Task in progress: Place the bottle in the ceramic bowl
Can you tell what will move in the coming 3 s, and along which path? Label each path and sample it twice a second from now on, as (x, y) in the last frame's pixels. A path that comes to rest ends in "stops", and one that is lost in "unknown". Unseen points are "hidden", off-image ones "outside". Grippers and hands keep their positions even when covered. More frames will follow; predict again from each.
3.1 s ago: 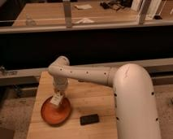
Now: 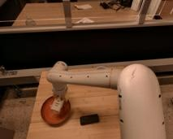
clear bottle with white label: (58, 104) (59, 108) (58, 110) (55, 109) (57, 109) (56, 109) (54, 109)

